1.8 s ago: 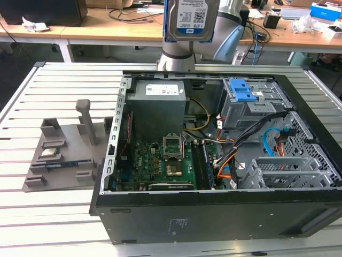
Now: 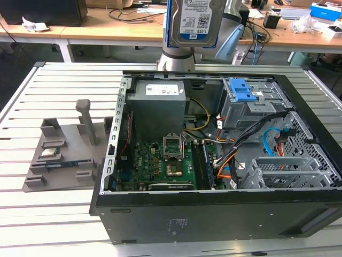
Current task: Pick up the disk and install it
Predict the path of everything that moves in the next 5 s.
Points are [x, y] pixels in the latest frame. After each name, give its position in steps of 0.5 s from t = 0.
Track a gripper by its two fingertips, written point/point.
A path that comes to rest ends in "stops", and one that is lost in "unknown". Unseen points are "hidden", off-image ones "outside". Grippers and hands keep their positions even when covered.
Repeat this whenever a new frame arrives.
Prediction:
hard disk in blue caddy: [196, 5] [197, 5] [197, 6] [198, 7] [199, 7] [199, 8] [200, 9] [200, 10] [200, 11] stops

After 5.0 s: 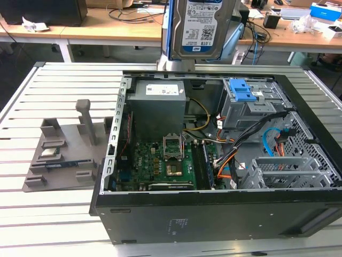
hard disk in blue caddy: [201, 12] [203, 15] [204, 18] [205, 21] [207, 24] [209, 28] [210, 31] [212, 34] [213, 38] [215, 41] [217, 45]
gripper: outside outside/[201, 2] outside/[202, 5] [200, 2]/[204, 8] [201, 5]/[206, 12] [203, 8]/[208, 15] [204, 11]/[209, 18] [206, 14]/[211, 22] [207, 18]/[213, 26] [208, 20]/[214, 29] [210, 23]/[216, 33]

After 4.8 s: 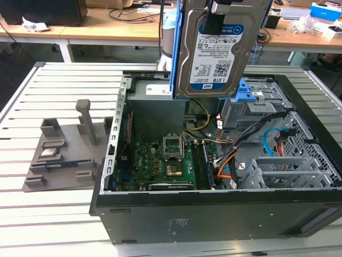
hard disk in blue caddy: [216, 43] [218, 49] [221, 55] [223, 60] [225, 65] [227, 70] [229, 74] [230, 78] [234, 79] [242, 80] [250, 81]
gripper: [209, 22]/[215, 31] [211, 26]/[217, 35] [213, 32]/[220, 42] [216, 39]/[223, 50] [218, 43]/[225, 55] [219, 47]/[227, 60] [220, 52]/[228, 65] [222, 56]/[230, 69] [228, 57]/[236, 70] [237, 58]/[246, 71] [244, 59]/[253, 72]

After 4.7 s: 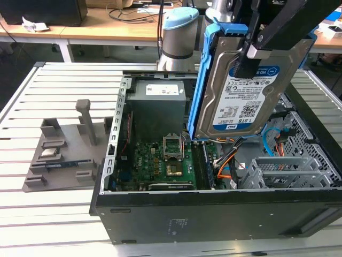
hard disk in blue caddy: [245, 81] [253, 81] [261, 81] [268, 82] [275, 82] [281, 82] [285, 83] [290, 86] [291, 90] [295, 94] [301, 97]
gripper: [240, 58]/[249, 71] [247, 59]/[257, 72] [257, 60]/[267, 73] [265, 60]/[276, 73] [271, 60]/[283, 73] [277, 61]/[289, 73] [282, 61]/[294, 74] [287, 64]/[299, 77] [287, 71]/[299, 84] [291, 74]/[303, 87] [299, 77]/[311, 89]

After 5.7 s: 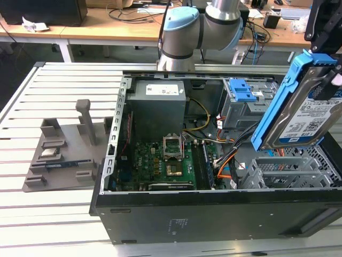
hard disk in blue caddy: [314, 100] [320, 102] [325, 104] [327, 106] [328, 109] [326, 114] [322, 119] [318, 122] [315, 124] stops
gripper: [311, 80]/[324, 93] [319, 83]/[333, 96] [323, 85]/[336, 97] [325, 86]/[338, 99] [326, 90]/[339, 103] [323, 96]/[335, 108] [319, 100]/[330, 113] [317, 103]/[326, 116] [314, 106]/[323, 119] stops

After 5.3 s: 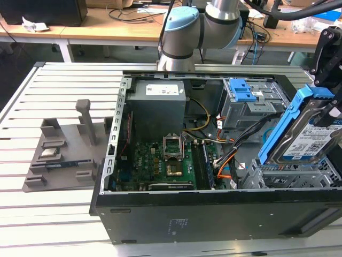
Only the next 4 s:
hard disk in blue caddy: [314, 126] [314, 126] [310, 131] [308, 133] [305, 137] [302, 141] [299, 146] [296, 150] [293, 153]
gripper: [313, 107]/[323, 120] [312, 108]/[322, 121] [310, 112]/[319, 125] [307, 117]/[316, 130] [304, 121]/[313, 134] [302, 124]/[311, 137] [299, 128]/[308, 141] [296, 133]/[303, 146] [294, 136]/[301, 148]

